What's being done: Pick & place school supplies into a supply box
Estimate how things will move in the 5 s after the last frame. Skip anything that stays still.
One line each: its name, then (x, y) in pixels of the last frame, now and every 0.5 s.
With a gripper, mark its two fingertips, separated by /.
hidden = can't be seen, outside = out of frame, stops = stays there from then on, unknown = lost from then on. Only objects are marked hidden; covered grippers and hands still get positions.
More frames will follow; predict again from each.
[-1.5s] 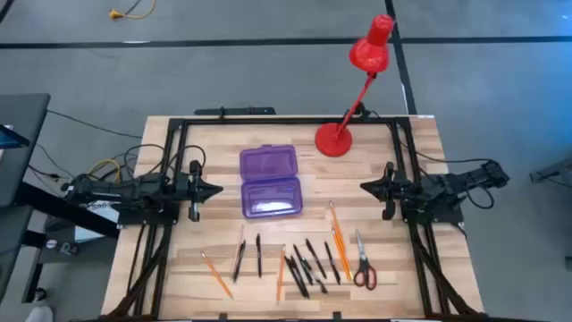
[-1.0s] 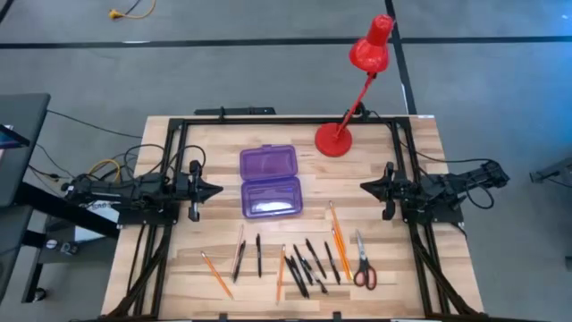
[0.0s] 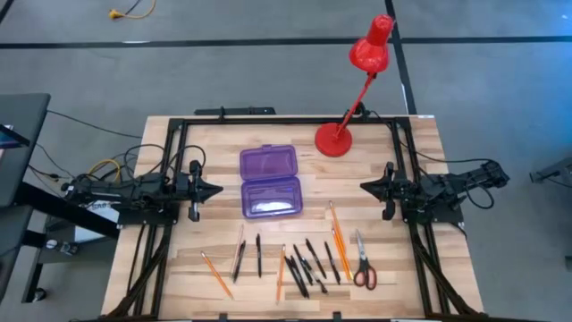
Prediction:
robot's left gripper: (223, 190)/(223, 190) (223, 190)/(223, 190) (223, 190)/(223, 190) (218, 175)/(218, 175) (217, 174)/(217, 174) (222, 181)/(222, 181) (213, 176)/(213, 176) (214, 180)/(213, 181) (217, 175)/(210, 181) (225, 188)/(222, 193) (226, 228)/(225, 235)
robot's right gripper: (360, 186)/(360, 186) (360, 186)/(360, 186) (360, 186)/(360, 186) (360, 186)/(360, 186) (373, 166)/(373, 166) (367, 166)/(367, 166) (363, 170)/(363, 170) (361, 174)/(360, 173) (350, 178)/(349, 172) (339, 179)/(339, 172) (338, 181)/(338, 174)

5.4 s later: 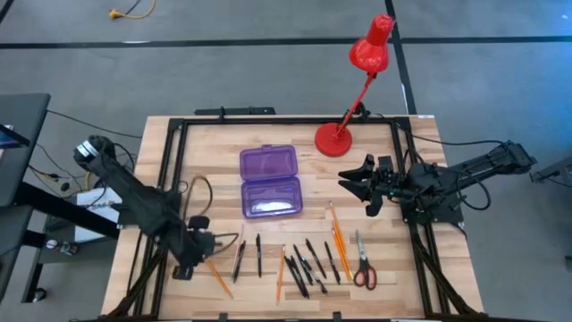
orange pencil: (217, 276) (217, 276) (217, 276) (217, 275) (218, 274) (223, 270) (228, 266) (239, 251) (259, 220) (267, 188) (271, 191)
pale pink pencil: (238, 250) (238, 250) (238, 250) (238, 250) (238, 249) (240, 244) (241, 239) stops
black pen: (240, 261) (240, 261) (240, 261) (240, 261) (242, 259) (251, 250) stops
robot's left gripper: (207, 253)/(204, 261) (208, 255)/(204, 263) (213, 261)/(209, 269) (216, 263)/(212, 271) (213, 261)/(211, 266) (213, 264)/(213, 265) (220, 262)/(220, 262) (222, 265)/(222, 266) (250, 228)/(250, 228) (261, 193)/(261, 193) (263, 195)/(263, 197)

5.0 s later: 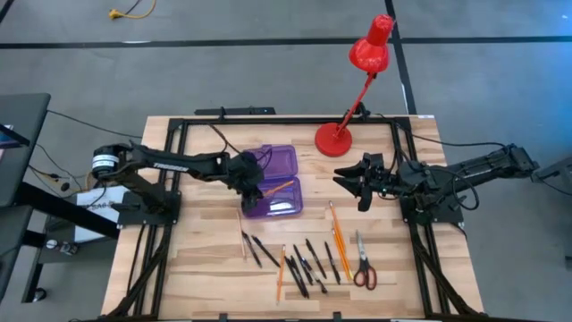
orange pencil: (338, 226) (338, 226) (338, 226) (338, 226) (339, 225) (339, 224) (338, 219) (327, 209) (305, 191) (278, 193) (278, 191)
robot's left gripper: (263, 195)/(263, 197) (268, 191)/(269, 197) (265, 196)/(264, 202) (234, 190)/(235, 196) (225, 187)/(227, 194) (225, 191)/(227, 197) (226, 190)/(227, 197) (226, 191)/(227, 198) (228, 192)/(229, 198) (229, 198)/(231, 204) (226, 203)/(227, 210)
robot's right gripper: (333, 178)/(334, 172) (332, 182)/(334, 175) (336, 207)/(340, 205) (334, 217)/(339, 215) (334, 220)/(340, 217) (338, 221)/(341, 219) (338, 215)/(338, 215) (317, 203)/(317, 203) (298, 187)/(298, 187) (271, 188)/(271, 188) (269, 188)/(269, 188)

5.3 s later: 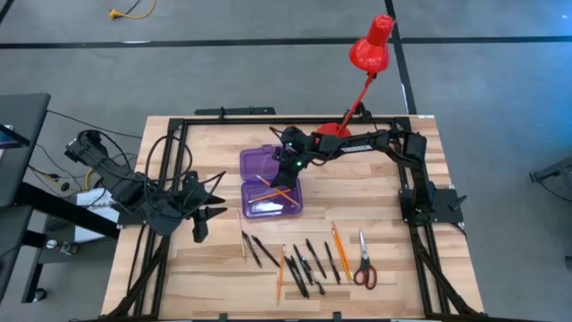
robot's left gripper: (226, 202)/(227, 208) (226, 202)/(227, 208) (219, 196)/(221, 203) (218, 192)/(220, 199) stops
robot's right gripper: (271, 188)/(271, 187) (270, 193)/(270, 191) (293, 198)/(294, 194) (328, 229)/(331, 227) (339, 258)/(343, 256) (346, 265)/(350, 264) (347, 275)/(351, 274) (350, 271)/(354, 270) (348, 268)/(352, 266) (348, 264)/(351, 262) (339, 256)/(339, 256)

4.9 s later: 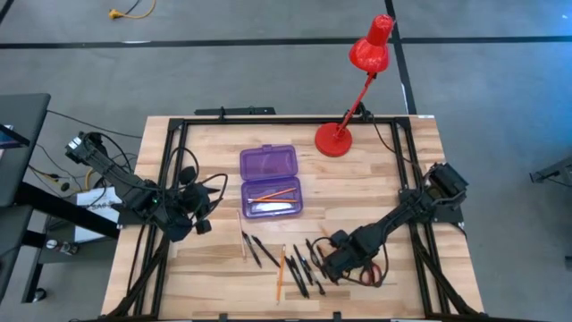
orange pencil: (335, 249) (312, 226) (284, 211) (274, 195) (274, 181) (274, 183) stops
robot's right gripper: (342, 257)/(342, 257) (316, 239)/(316, 239) (287, 235)/(287, 235) (281, 214)/(282, 214) (286, 198)/(286, 198) (281, 204)/(281, 204) (285, 199)/(285, 199) (289, 199)/(289, 199) stops

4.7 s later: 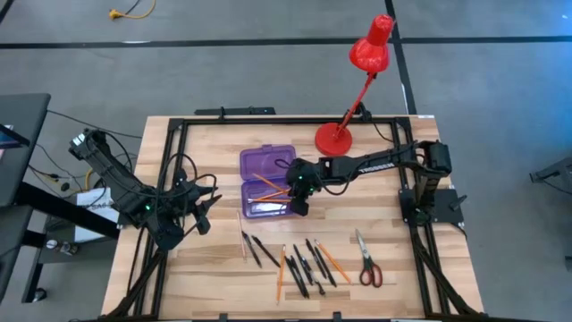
orange pencil: (275, 187) (274, 187) (274, 187) (274, 190) (271, 198) stops
robot's left gripper: (219, 189)/(222, 195) (219, 189)/(222, 195) (219, 189)/(222, 195) (219, 189)/(222, 195) (219, 191)/(222, 197) (226, 218)/(225, 224) (237, 247)/(233, 252) (249, 255)/(244, 259) (246, 250)/(242, 254) (243, 244)/(238, 248) (240, 243)/(236, 247)
robot's right gripper: (289, 195)/(289, 195) (289, 197)/(289, 197) (289, 197)/(289, 196) (289, 198)/(289, 196) (288, 199)/(289, 196) (283, 196)/(283, 193) (300, 214)/(300, 210) (321, 215)/(322, 211) (329, 216)/(330, 212) stops

